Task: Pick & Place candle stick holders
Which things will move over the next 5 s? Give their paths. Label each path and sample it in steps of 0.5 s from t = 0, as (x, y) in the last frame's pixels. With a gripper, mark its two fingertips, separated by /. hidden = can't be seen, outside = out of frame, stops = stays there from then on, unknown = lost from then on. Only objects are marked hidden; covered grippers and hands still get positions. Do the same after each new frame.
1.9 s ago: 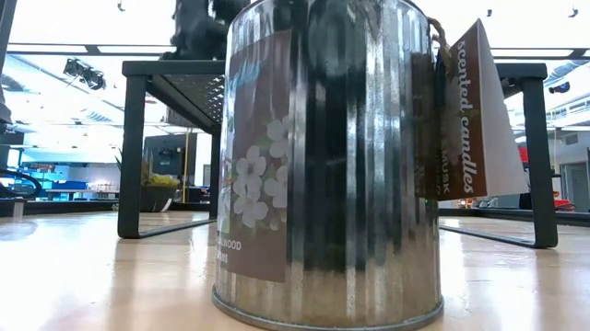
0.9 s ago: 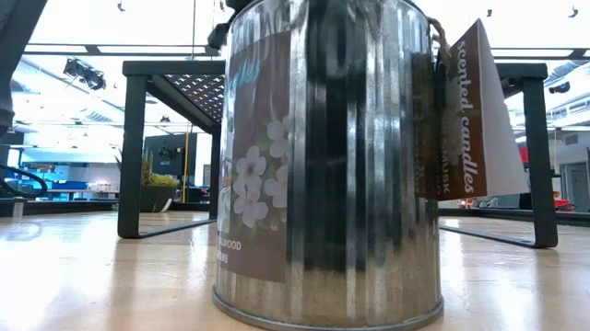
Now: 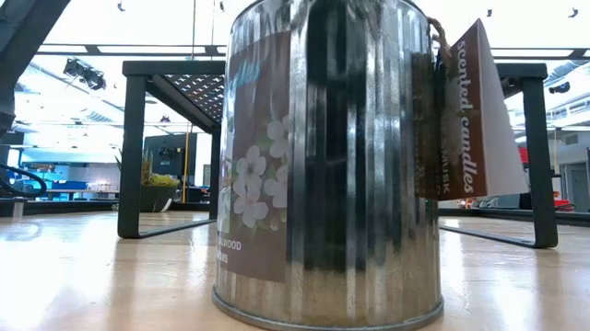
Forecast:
robot's left gripper: (290, 78)/(323, 42) (300, 77)/(335, 37) (300, 75)/(334, 34) (301, 75)/(337, 33) (303, 74)/(337, 31) (304, 74)/(337, 30) (307, 73)/(335, 28) (314, 71)/(342, 27) (305, 73)/(329, 31) (298, 80)/(322, 46) (303, 81)/(327, 53)

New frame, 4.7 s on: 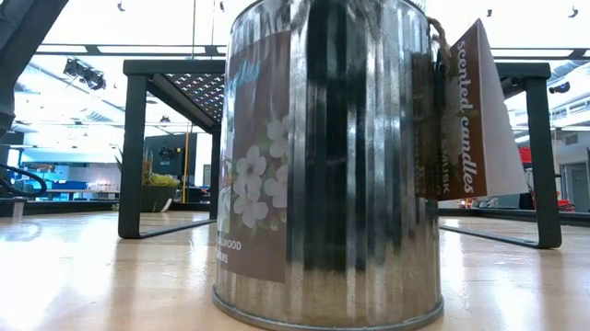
robot's left gripper: (299, 81)/(322, 49) (306, 79)/(331, 47) (305, 82)/(329, 55) (302, 87)/(326, 64) (298, 77)/(322, 52) (247, 60)/(257, 15) outside outside outside outside outside

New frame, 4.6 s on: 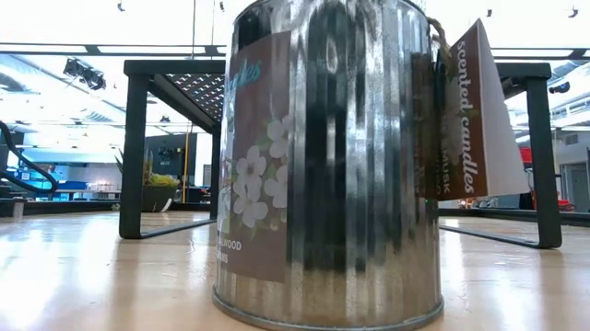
robot's left gripper: outside outside outside outside outside outside (317, 2)/outside (318, 5)/outside stops

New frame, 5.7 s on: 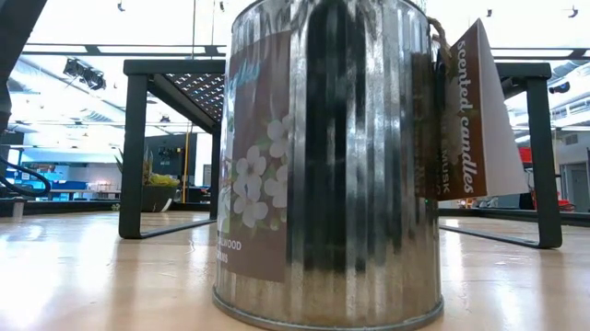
robot's left gripper: (328, 9)/outside outside outside outside outside outside outside outside outside outside outside

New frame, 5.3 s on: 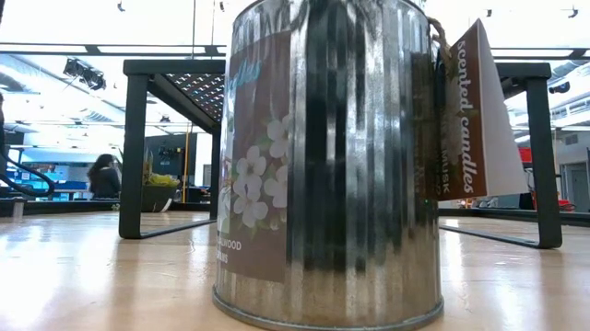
purple ribbed glass candlestick holder: hidden hidden hidden hidden hidden hidden hidden hidden hidden (165, 11) (210, 20)

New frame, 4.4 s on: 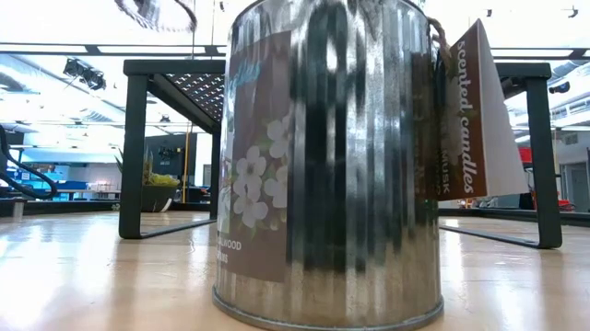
purple ribbed glass candlestick holder: (157, 3) (201, 18) (225, 30) hidden hidden hidden hidden hidden hidden hidden hidden
robot's left gripper: outside outside (273, 20)/outside (279, 30)/(278, 1) (280, 26)/outside (280, 18)/outside (280, 24)/outside (281, 24)/outside (279, 32)/outside outside outside

